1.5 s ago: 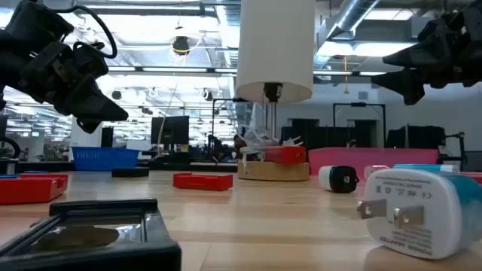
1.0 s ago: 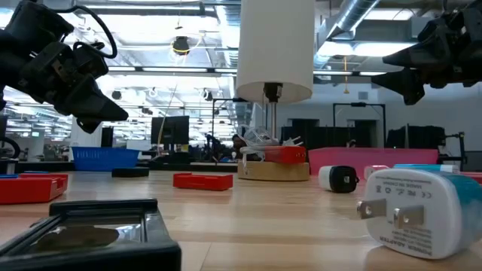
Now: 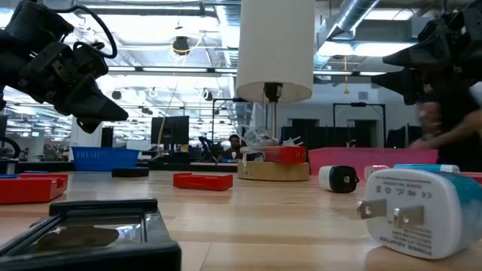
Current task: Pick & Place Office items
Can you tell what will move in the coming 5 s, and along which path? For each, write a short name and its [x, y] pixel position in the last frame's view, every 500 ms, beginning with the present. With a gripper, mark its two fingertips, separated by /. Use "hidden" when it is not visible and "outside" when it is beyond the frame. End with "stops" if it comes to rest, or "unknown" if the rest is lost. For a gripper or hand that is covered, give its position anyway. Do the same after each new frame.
robot's left gripper: [127, 116]/[127, 116] [139, 87]/[139, 87] [144, 59]/[144, 59] [146, 74]/[146, 74] [144, 75]/[144, 75] [145, 69]/[145, 69] [144, 58]/[144, 58] [142, 41]/[142, 40] [139, 35]/[137, 29] outside outside
robot's right gripper: [380, 52]/[370, 72] [380, 52]/[370, 72] [380, 52]/[370, 72] outside/[371, 29] outside outside outside outside outside outside outside

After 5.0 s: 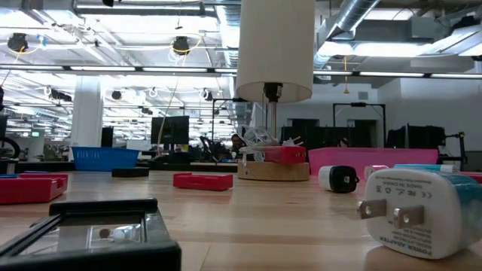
red plastic case: [471, 185] [471, 185] [471, 185] [471, 185] [471, 185] [471, 185] [471, 185] [470, 185] [456, 152] [434, 96] [408, 78]
robot's left gripper: outside [144, 23]/outside [137, 33]/[141, 4] [138, 35]/[137, 11] [157, 16]/outside [152, 9]/outside [152, 7]/outside [152, 6]/outside [152, 6]/outside [153, 8]/outside [153, 9]/outside
robot's right gripper: outside outside outside outside [469, 64]/[437, 102] outside/[461, 126] outside/[453, 161] outside/[462, 178] outside/[476, 183] [436, 83]/[449, 98] [386, 72]/[409, 77]

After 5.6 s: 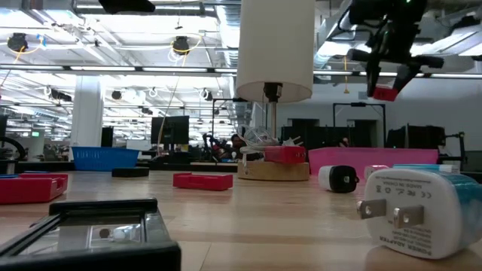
red plastic case: [385, 93] [380, 123] [376, 149] [364, 159] [351, 155] [337, 160] hidden hidden hidden hidden hidden
robot's left gripper: [154, 9]/outside [159, 1]/outside stops
robot's right gripper: [369, 90]/[387, 92] [365, 120]/[381, 122] [366, 148]/[384, 148] [354, 160]/[371, 160] [333, 149]/[349, 150] [322, 155]/[337, 156] [324, 155]/[342, 155] [346, 135]/[363, 132] [366, 132]/[367, 132] [378, 140]/[378, 140] [368, 140]/[368, 140]

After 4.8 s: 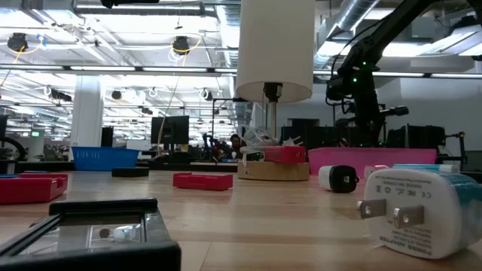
robot's left gripper: outside outside outside outside [115, 34]/outside [26, 44]/outside [17, 49]/outside [77, 34]/outside [91, 38]/outside [97, 35]/outside [102, 28]/outside
robot's right gripper: [374, 140]/[374, 140] [359, 129]/[359, 129] [391, 109]/[391, 109] [432, 81]/[432, 81] [394, 1]/[394, 1] outside outside outside [329, 66]/[329, 66] [324, 116]/[332, 130] [307, 128]/[322, 149]

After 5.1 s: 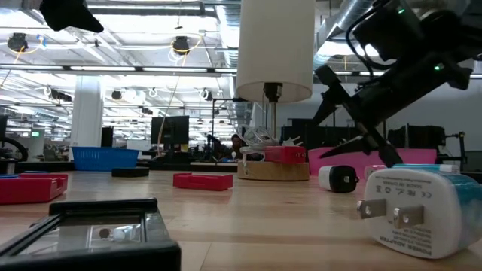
red plastic case: [285, 154] [285, 154] [279, 157] [250, 169] [239, 174] [239, 174] [240, 174] [243, 174] [256, 176] [274, 180] [291, 184]
robot's left gripper: [102, 28]/outside [103, 28]/outside [105, 25]/outside [104, 24]/outside [105, 24]/outside [106, 23]/outside [106, 22]/outside [106, 20]/outside stops
robot's right gripper: [304, 129]/[319, 149] [300, 134]/[316, 153] [283, 147]/[300, 168] [269, 141]/[284, 165] [226, 88]/[246, 118] [235, 110]/[250, 118] [230, 139]/[244, 142] [232, 158]/[247, 157] [237, 159]/[257, 163] [265, 130]/[281, 139] [257, 152]/[273, 153]

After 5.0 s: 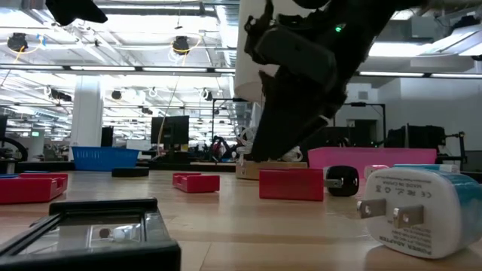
red plastic case: [291, 184] [305, 185] [318, 150] [331, 106] [401, 84] [428, 91] [420, 99] [398, 121] [370, 132] [351, 139] [339, 147]
robot's left gripper: [106, 18]/outside [106, 18]/outside [106, 18]/outside [106, 18]/outside [106, 22]/outside [111, 24]/outside [114, 26]/outside [120, 27]/outside [120, 28]/outside [115, 30]/outside [111, 32]/outside
robot's right gripper: [257, 152]/[273, 153] [273, 175]/[287, 175] [295, 185]/[303, 181] [279, 128]/[296, 142] [397, 81]/[428, 84] [402, 89]/[425, 86] [411, 94]/[433, 97] [375, 118]/[391, 122] [358, 129]/[374, 133] [336, 138]/[352, 138] [329, 146]/[345, 146]

